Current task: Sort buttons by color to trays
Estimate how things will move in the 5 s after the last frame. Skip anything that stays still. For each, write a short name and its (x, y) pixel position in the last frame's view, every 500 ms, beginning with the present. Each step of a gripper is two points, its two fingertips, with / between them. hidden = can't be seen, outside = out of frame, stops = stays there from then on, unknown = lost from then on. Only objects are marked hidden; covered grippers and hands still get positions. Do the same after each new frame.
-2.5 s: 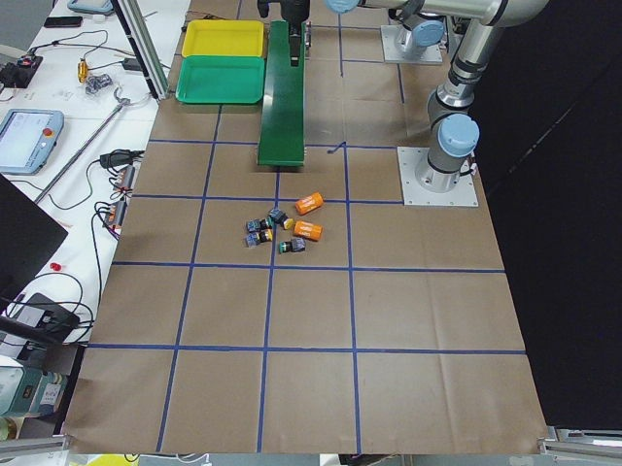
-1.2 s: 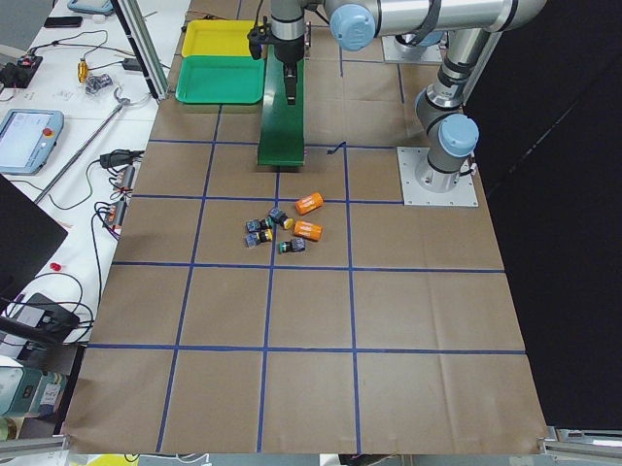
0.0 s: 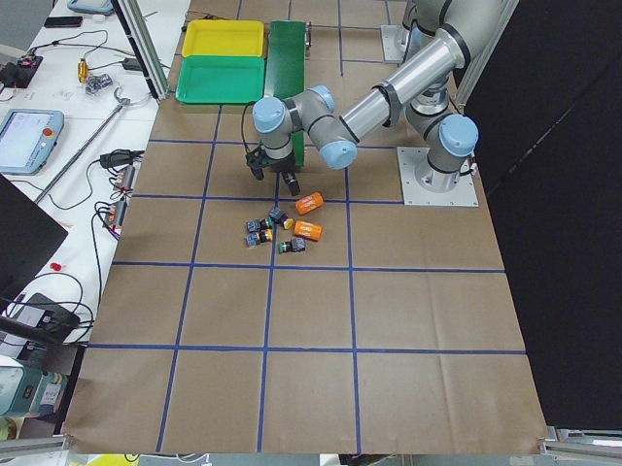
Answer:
orange cylinder: (309, 203) (309, 203) (309, 203) (299, 190) (289, 177) (283, 159) (278, 138) (280, 134) (280, 131) (278, 132) (281, 121)
robot's left gripper: (297, 198)/(287, 178) (313, 206)/(301, 189) (316, 209)/(304, 194) (311, 207)/(304, 198) (294, 188)/(290, 177) (280, 163)/(283, 152) (272, 144)/(281, 136) (273, 136)/(287, 134) (275, 135)/(289, 135) (269, 135)/(287, 136) (253, 142)/(279, 142)
robot's right gripper: outside outside outside outside outside outside outside outside outside (303, 6)/(280, 2) (303, 10)/(279, 6)

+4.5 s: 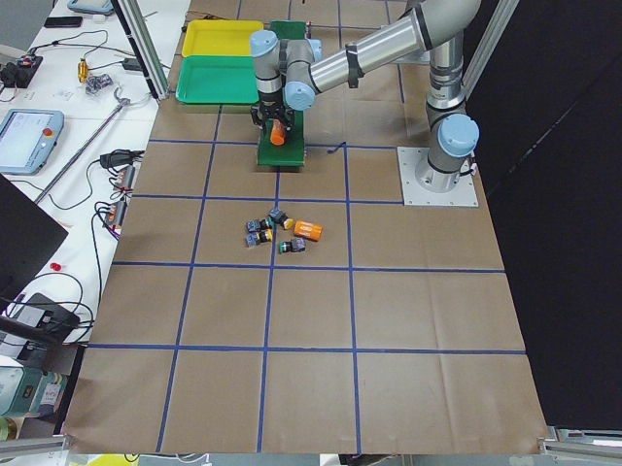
orange cylinder: (278, 132) (281, 120) (282, 110) (282, 102) (282, 93) (282, 86) hidden hidden hidden hidden (285, 44)
orange cylinder with white print: (308, 230) (308, 230) (308, 230) (308, 230) (308, 230) (305, 218) (291, 184) (278, 150) (278, 139) (278, 130) (279, 120)
robot's left gripper: (268, 135)/(286, 136) (253, 144)/(279, 144) (258, 180)/(285, 171) (285, 217)/(302, 198) (306, 234)/(315, 214) (309, 236)/(315, 224) (291, 215)/(301, 205) (273, 160)/(286, 156) (272, 137)/(286, 136) (265, 135)/(288, 133) (259, 162)/(283, 154)
robot's right gripper: (302, 7)/(279, 3) (303, 10)/(280, 6) (310, 8)/(286, 6) (311, 6)/(288, 4) (313, 5)/(289, 4) (313, 7)/(290, 6) stops

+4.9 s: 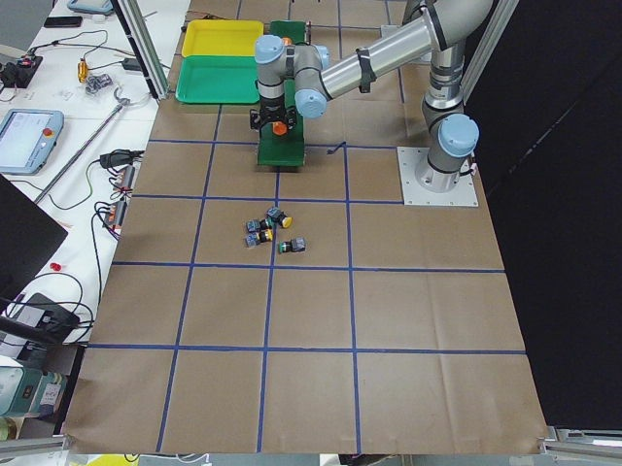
orange cylinder: (285, 46) (285, 38) (285, 30) (286, 23) (286, 19) (288, 16) stops
orange cylinder with white print: (279, 123) (280, 111) (282, 99) (283, 88) (284, 80) (284, 71) (285, 63) (285, 55) (285, 47) (286, 39) (287, 32)
green push button: (292, 246) (292, 246) (292, 246) (292, 246) (290, 239) (284, 216) (278, 193) (278, 171) (279, 148) (279, 129) (280, 120)
robot's left gripper: (259, 150)/(284, 145) (266, 204)/(288, 189) (275, 243)/(283, 219) (283, 258)/(283, 233) (290, 257)/(291, 239) (288, 243)/(291, 232) (273, 197)/(281, 190) (271, 155)/(282, 154) (274, 138)/(285, 138) (268, 132)/(286, 133) (253, 143)/(277, 141)

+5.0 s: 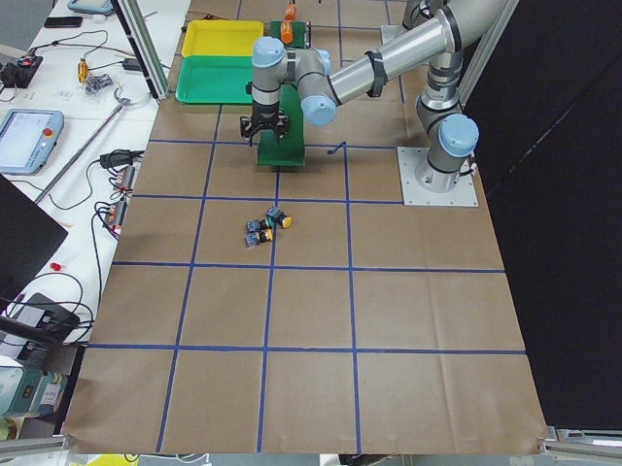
orange cylinder with white print: (287, 31) (287, 25) hidden hidden (275, 16) (275, 16) (275, 16) hidden hidden hidden (275, 16)
green push button: (280, 119) hidden hidden (281, 94) (282, 85) (282, 77) (281, 68) (277, 56) hidden hidden hidden
yellow push button: (259, 238) (259, 238) (259, 238) (259, 238) (259, 238) (259, 238) (258, 238) (258, 240) (259, 219) (262, 182) (266, 150)
robot's left gripper: (252, 146)/(277, 143) (252, 183)/(275, 174) (267, 218)/(287, 203) (258, 236)/(272, 216) (250, 247)/(257, 223) (257, 255)/(259, 231) (260, 255)/(260, 233) (260, 248)/(260, 240) (254, 226)/(258, 218) (257, 168)/(266, 164) (270, 131)/(279, 130)
robot's right gripper: (318, 7)/(295, 8) (316, 8)/(292, 8) (302, 32)/(279, 31) (295, 65)/(272, 65) (300, 81)/(277, 82) (295, 78)/(273, 79) (292, 75)/(273, 75) (285, 65)/(273, 64) (271, 53)/(261, 51) (246, 66)/(237, 64) (247, 73)/(231, 68)

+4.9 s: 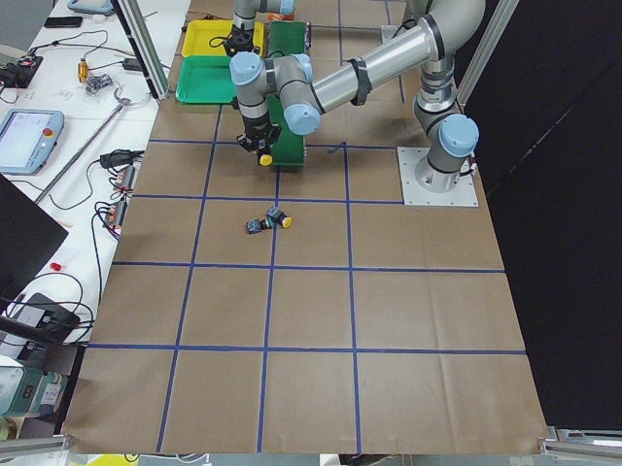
yellow push button: (263, 154) (276, 136) hidden hidden hidden hidden (281, 90) (282, 83) hidden hidden hidden
green push button: (259, 225) (259, 225) (259, 225) (259, 225) (259, 225) (259, 225) (259, 225) (259, 226) (260, 205) (264, 170) (269, 142)
robot's left gripper: (265, 135)/(275, 134) (280, 130)/(288, 129) (268, 134)/(283, 134) (254, 161)/(280, 155) (252, 203)/(273, 189) (258, 224)/(264, 203) (254, 238)/(257, 218) (254, 234)/(255, 223) (242, 217)/(247, 209) (244, 167)/(255, 163) (266, 140)/(277, 141)
robot's right gripper: (245, 76)/(233, 73) (256, 55)/(234, 50) (279, 33)/(256, 29) (290, 34)/(267, 32) (296, 40)/(273, 39) (298, 44)/(275, 43) (299, 67)/(276, 65) (297, 84)/(275, 82) (292, 81)/(274, 79) (280, 67)/(273, 66) (263, 47)/(255, 46)

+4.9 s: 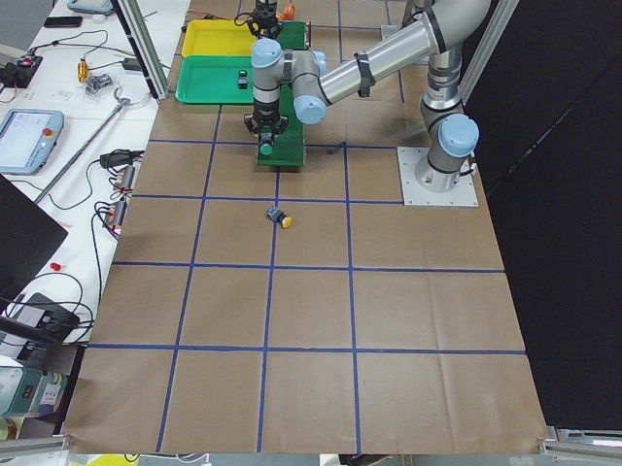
green push button: (266, 144) (276, 137) (280, 127) (281, 116) (282, 105) (282, 97) (282, 88) hidden hidden hidden (256, 40)
yellow push button: (279, 217) (279, 217) (279, 217) (279, 217) (279, 217) (278, 213) (275, 198) (280, 159) (284, 128) (285, 122) (285, 112)
robot's left gripper: (260, 143)/(271, 143) (275, 133)/(286, 135) (266, 137)/(291, 138) (267, 187)/(288, 177) (273, 214)/(289, 198) (275, 228)/(289, 212) (276, 212)/(282, 205) (276, 154)/(285, 152) (281, 131)/(293, 131) (272, 117)/(297, 114) (278, 91)/(303, 80)
robot's right gripper: (268, 52)/(260, 51) (250, 40)/(242, 39) (249, 42)/(238, 40) (257, 27)/(236, 24) (275, 25)/(253, 23) (296, 30)/(274, 31) (300, 43)/(277, 43) (298, 69)/(276, 68) (299, 77)/(278, 76) (292, 70)/(280, 70) (277, 53)/(268, 51)

